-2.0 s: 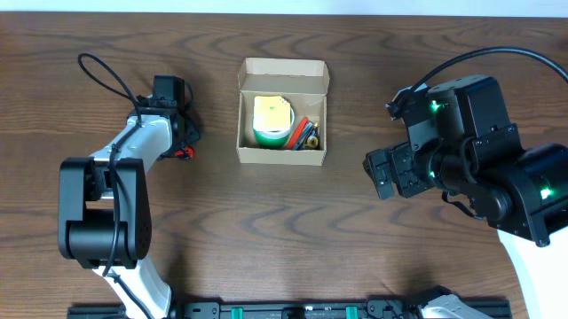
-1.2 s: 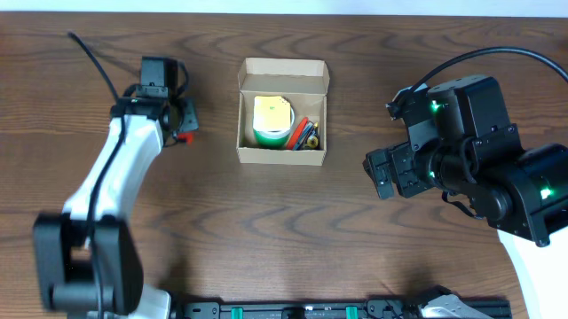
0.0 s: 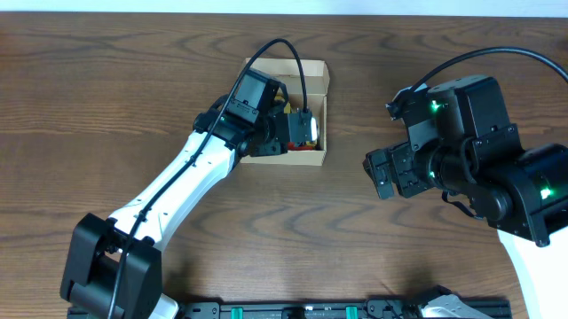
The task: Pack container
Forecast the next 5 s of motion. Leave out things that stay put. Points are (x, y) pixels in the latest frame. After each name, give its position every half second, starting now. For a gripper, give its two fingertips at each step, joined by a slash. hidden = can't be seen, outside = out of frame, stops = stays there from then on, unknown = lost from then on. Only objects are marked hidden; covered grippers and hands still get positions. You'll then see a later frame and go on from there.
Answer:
cardboard box with hinged lid: (282, 113) (282, 113) (282, 113) (282, 113) (282, 113) (282, 110) (282, 98) (281, 103) (281, 128) stops
robot's left gripper: (281, 114)/(283, 139) (255, 81)/(260, 86) (200, 65)/(201, 65) (224, 78)/(225, 78) (234, 75)/(234, 75) (242, 77)/(243, 76) (243, 62)/(243, 62) (237, 41)/(238, 41) (230, 88)/(231, 88) (243, 113)/(244, 114) (246, 138)/(247, 138)
robot's right gripper: (366, 164)/(419, 143) (366, 164)/(419, 143) (354, 149)/(406, 128) (363, 85)/(363, 85) (338, 92)/(338, 92) (320, 87)/(320, 87) (313, 69)/(313, 69) (316, 62)/(316, 62) (324, 95)/(324, 95) (317, 120)/(317, 120) (319, 139)/(319, 139)

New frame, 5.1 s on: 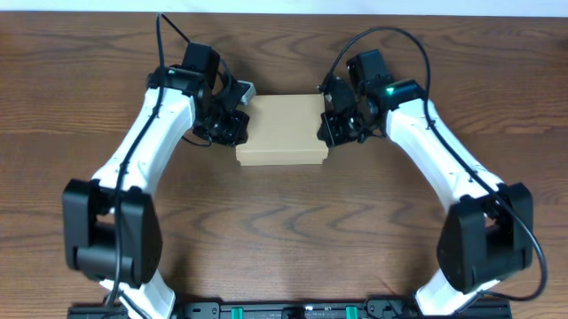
robot's left gripper: (244, 139)/(245, 140) (216, 174)/(217, 175) (191, 212)/(232, 232) (185, 231)/(226, 247) (155, 198)/(200, 206) (164, 192)/(206, 201) stops
robot's right gripper: (320, 134)/(320, 134) (352, 136)/(352, 136) (341, 193)/(378, 181) (342, 208)/(379, 200) (342, 209)/(379, 201) (342, 209)/(379, 201) (342, 209)/(379, 201) (345, 225)/(383, 207) (341, 231)/(376, 210) stops

